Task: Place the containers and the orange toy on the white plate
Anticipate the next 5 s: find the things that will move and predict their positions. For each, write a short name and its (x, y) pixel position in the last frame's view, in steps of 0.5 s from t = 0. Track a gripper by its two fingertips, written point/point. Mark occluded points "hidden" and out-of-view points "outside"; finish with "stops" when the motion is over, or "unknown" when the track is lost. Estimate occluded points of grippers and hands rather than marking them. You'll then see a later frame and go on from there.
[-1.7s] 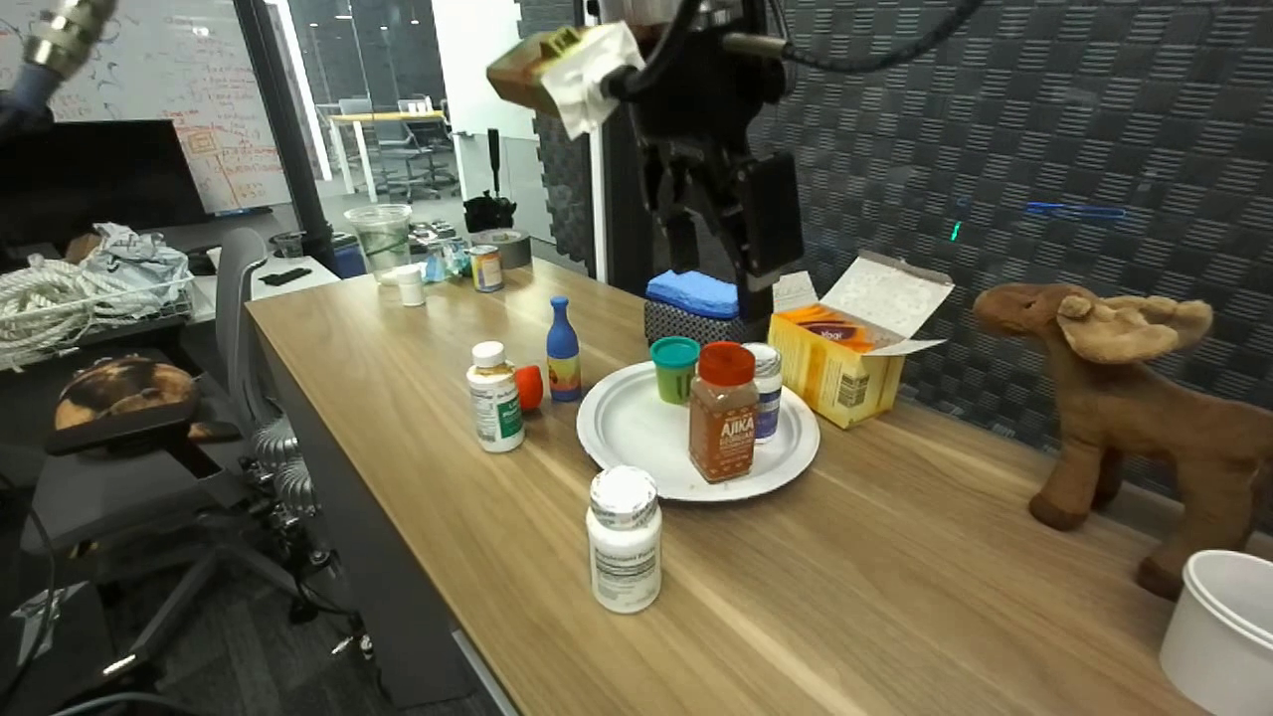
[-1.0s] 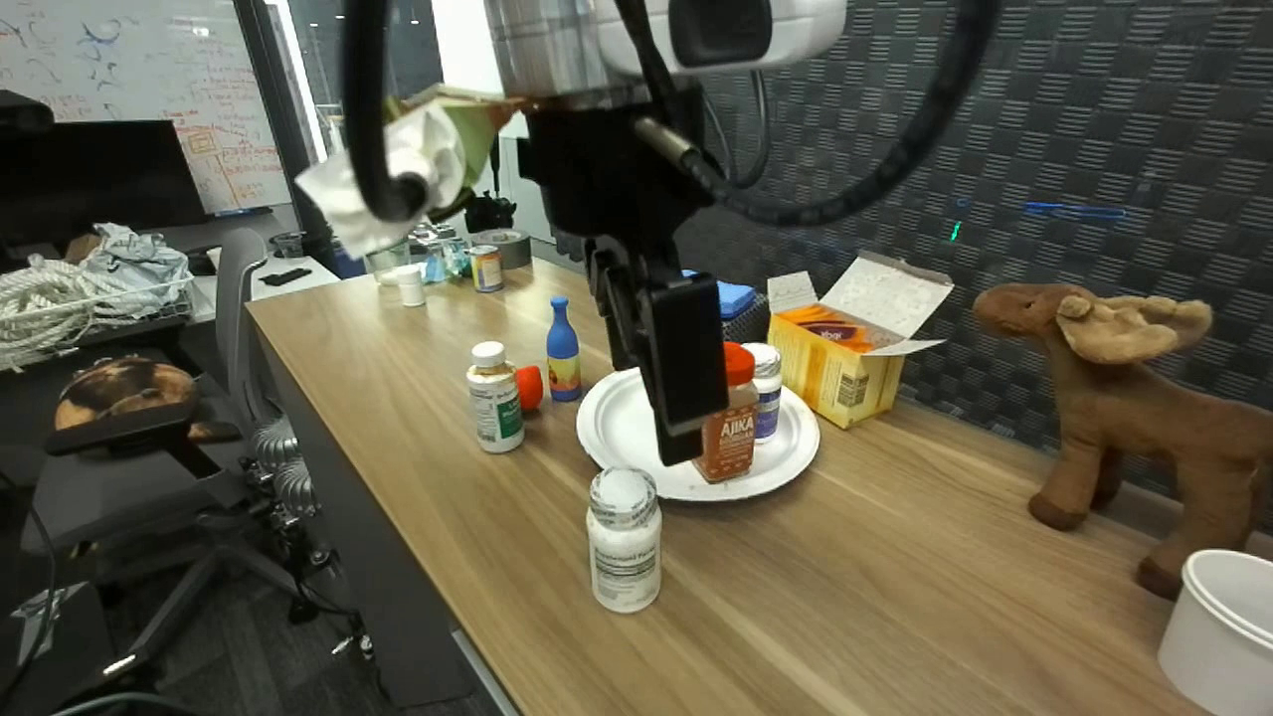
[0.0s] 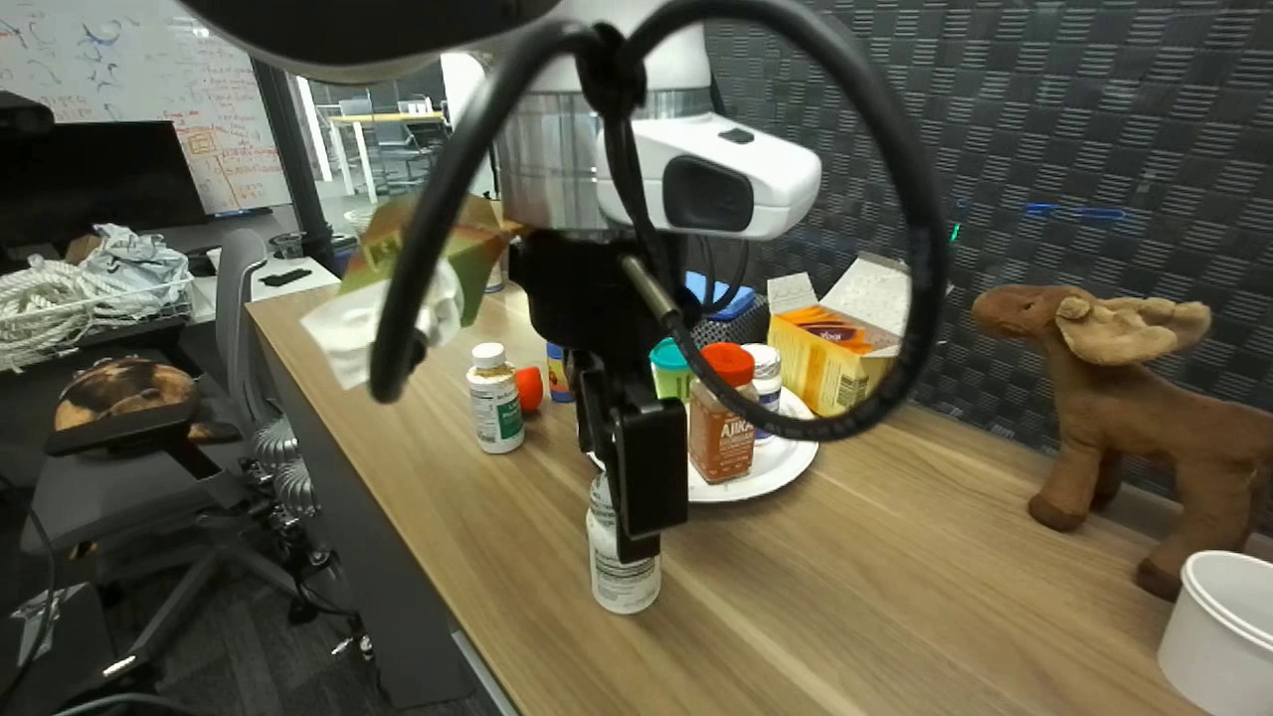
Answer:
white pill bottle with grey text: (625, 541) (625, 541) (620, 497) (613, 432) (612, 389) (626, 408) (635, 416) (643, 419) stops
gripper: (639, 553)/(596, 455) (640, 539)/(611, 476) (641, 491)/(617, 451) (622, 344)/(597, 324) (623, 372)/(597, 352) (639, 384)/(613, 363) (646, 397)/(619, 376) (654, 401)/(620, 377) (627, 344)/(569, 309) (548, 313)/(502, 280) (530, 361)/(487, 325)

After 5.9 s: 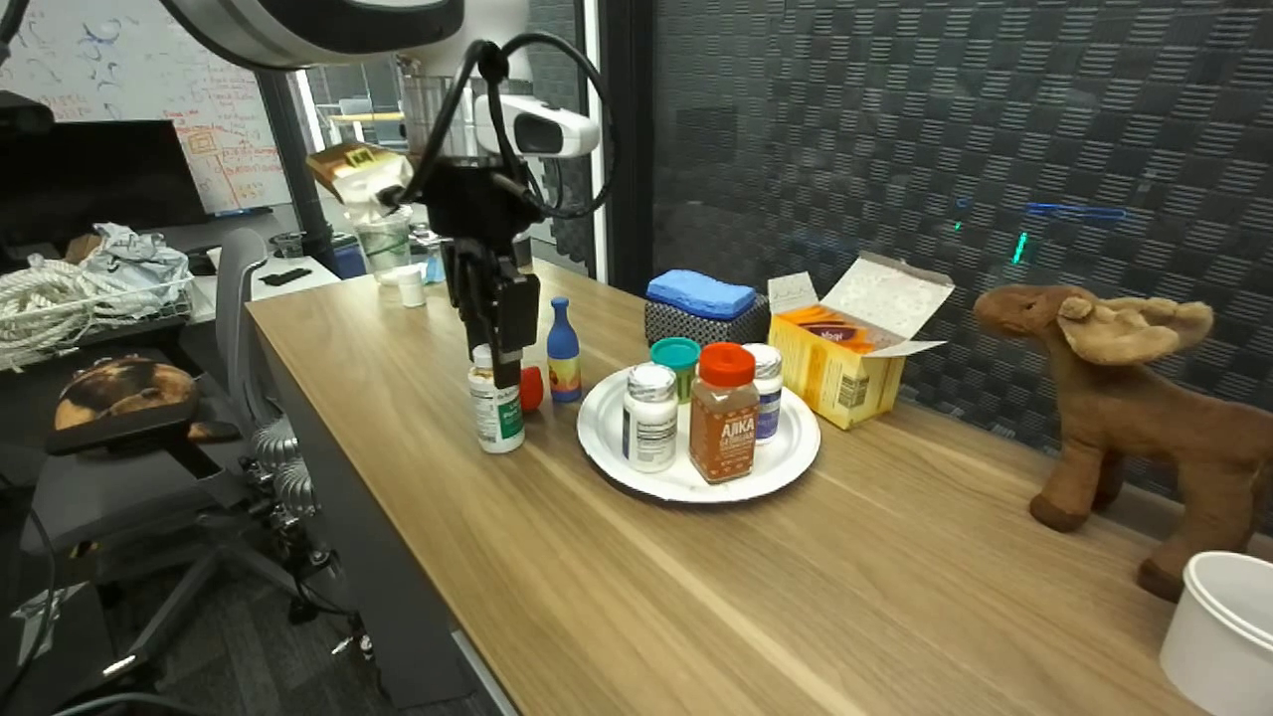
white bottle with green label: (495, 398) (505, 378) (552, 314) (596, 327) (646, 338) (674, 361) (689, 382) stops
gripper: (509, 385)/(483, 361) (503, 362)/(489, 352) (554, 274)/(538, 269) (597, 300)/(581, 294) (652, 311)/(635, 303) (683, 334)/(666, 324) (693, 357)/(676, 346) (713, 332)/(674, 309) (656, 239)/(610, 216) (599, 284)/(561, 256) (594, 312)/(557, 282)

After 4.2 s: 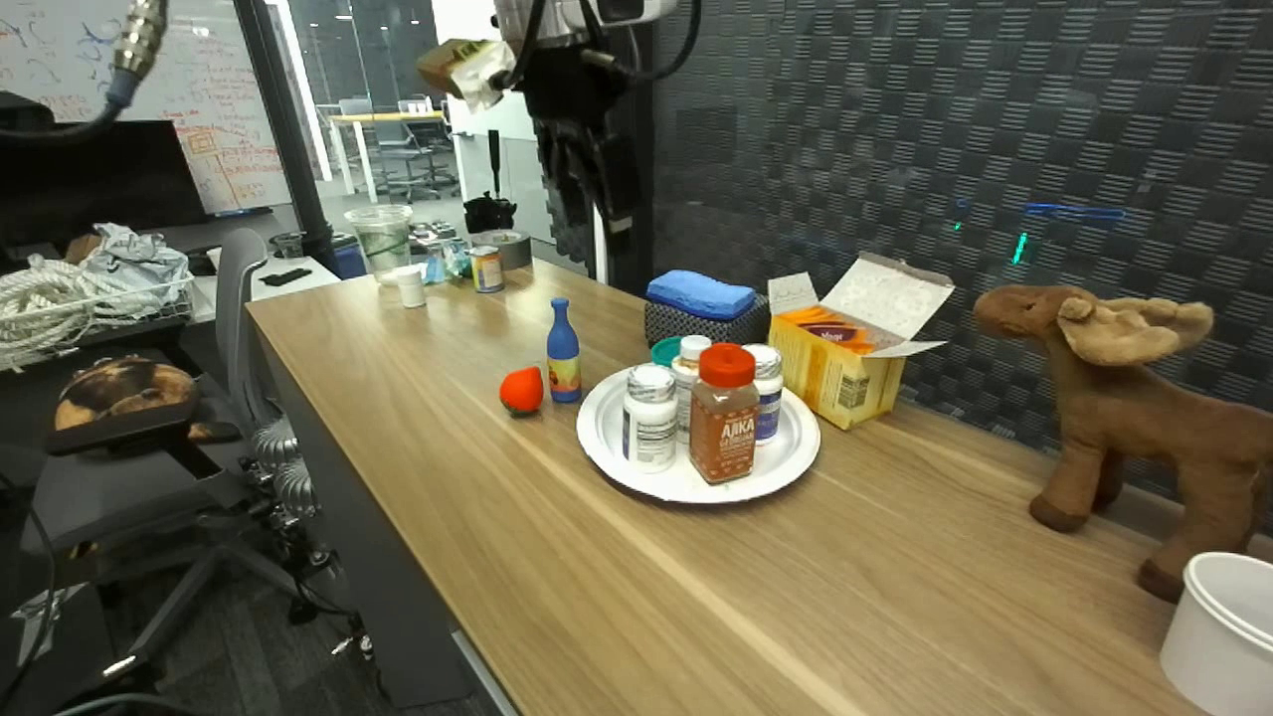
blue toy bottle: (563, 356) (563, 356) (563, 356) (563, 354) (561, 342) (591, 330) (627, 362) (627, 388) (630, 391) (643, 389) (644, 392)
gripper: (621, 253)/(580, 227) (597, 297)/(560, 268) (592, 321)/(556, 290) (584, 333)/(563, 314) (572, 309)/(565, 303) (603, 291)/(595, 285) (636, 319)/(627, 314) (636, 342)/(628, 337) (636, 353)/(624, 345) (638, 312)/(604, 293) (583, 262)/(546, 245)

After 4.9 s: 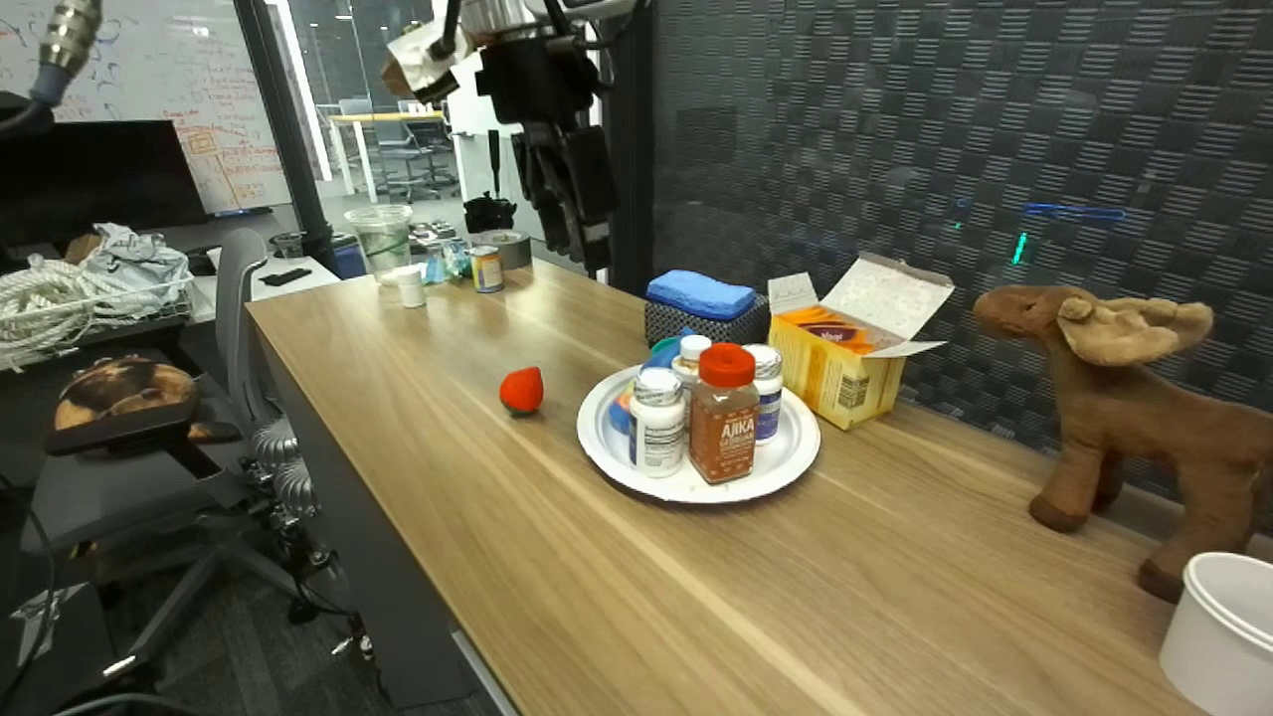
orange toy fruit: (521, 390) (521, 390) (521, 390) (521, 390) (521, 390) (513, 391) (473, 404) (444, 465) (495, 450) (509, 451) (515, 455)
gripper: (601, 267)/(562, 250) (541, 262)/(506, 246) (530, 334)/(495, 306) (527, 386)/(490, 354) (530, 393)/(491, 361) (540, 401)/(503, 374) (536, 382)/(523, 373) (552, 356)/(533, 348) (582, 343)/(534, 326) (547, 372)/(506, 341) (520, 431)/(485, 390)

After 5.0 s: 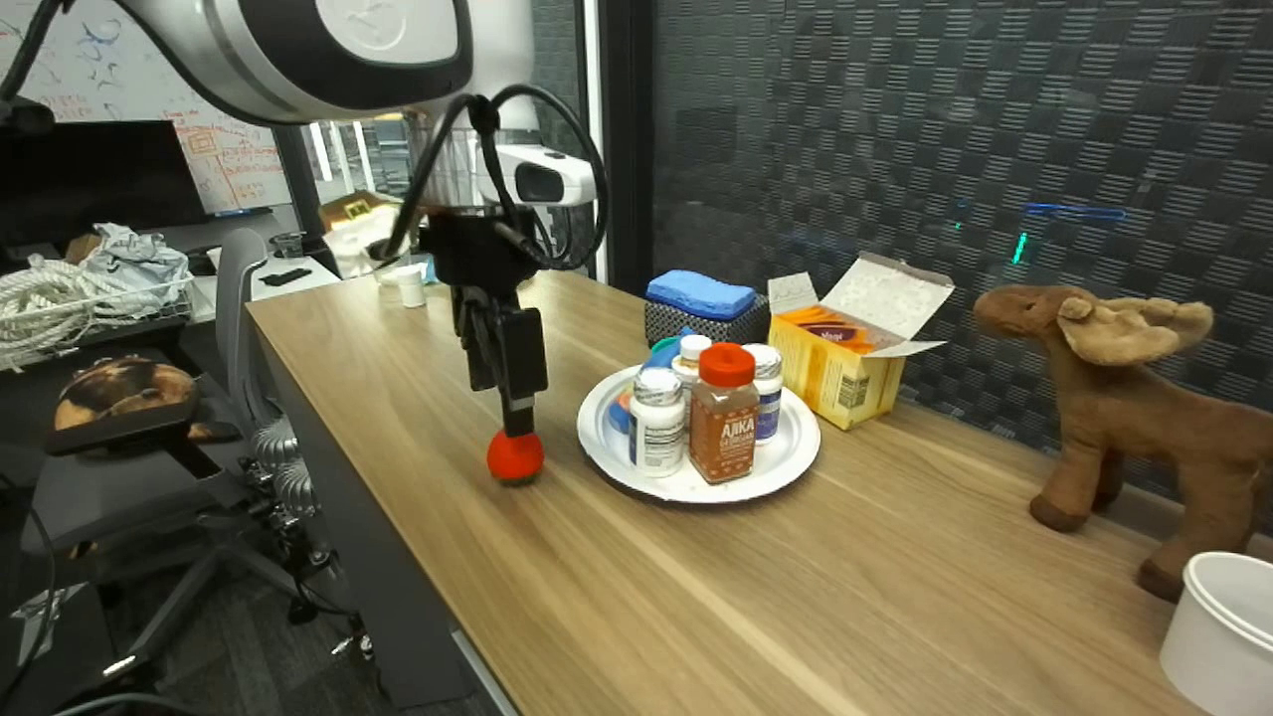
white bottle with green label: (694, 390) (694, 390) (694, 390) (694, 390) (694, 390) (694, 390) (694, 390) (694, 390) (698, 390) (711, 390) (722, 390)
blue toy bottle: (644, 392) (644, 392) (644, 392) (644, 392) (644, 392) (644, 392) (644, 392) (644, 392) (648, 389) (663, 379) (678, 374)
orange toy fruit: (515, 455) (510, 458) (507, 458) (502, 447) (528, 386) (581, 349) (612, 345) (608, 356) (612, 363) (632, 372) (648, 390)
gripper: (520, 431)/(485, 390) (516, 458)/(482, 415) (524, 477)/(491, 432) (521, 472)/(503, 447) (537, 407)/(516, 387) (603, 360)/(577, 345) (634, 361)/(607, 346) (627, 368)/(596, 356) (634, 373)/(598, 365) (657, 371)/(606, 368) (662, 353)/(588, 353)

